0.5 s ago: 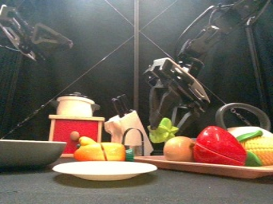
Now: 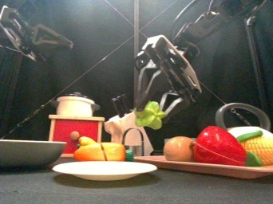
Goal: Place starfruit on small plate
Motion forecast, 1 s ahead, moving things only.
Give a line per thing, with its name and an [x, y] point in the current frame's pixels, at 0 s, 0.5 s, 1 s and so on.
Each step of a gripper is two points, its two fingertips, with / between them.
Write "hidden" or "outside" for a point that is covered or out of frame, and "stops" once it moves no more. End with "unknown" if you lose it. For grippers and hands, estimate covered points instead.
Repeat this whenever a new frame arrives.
green starfruit: [149, 116] [128, 123] [123, 135]
right gripper: [138, 111]/[160, 119] [114, 115]/[146, 128] [105, 130]/[141, 140]

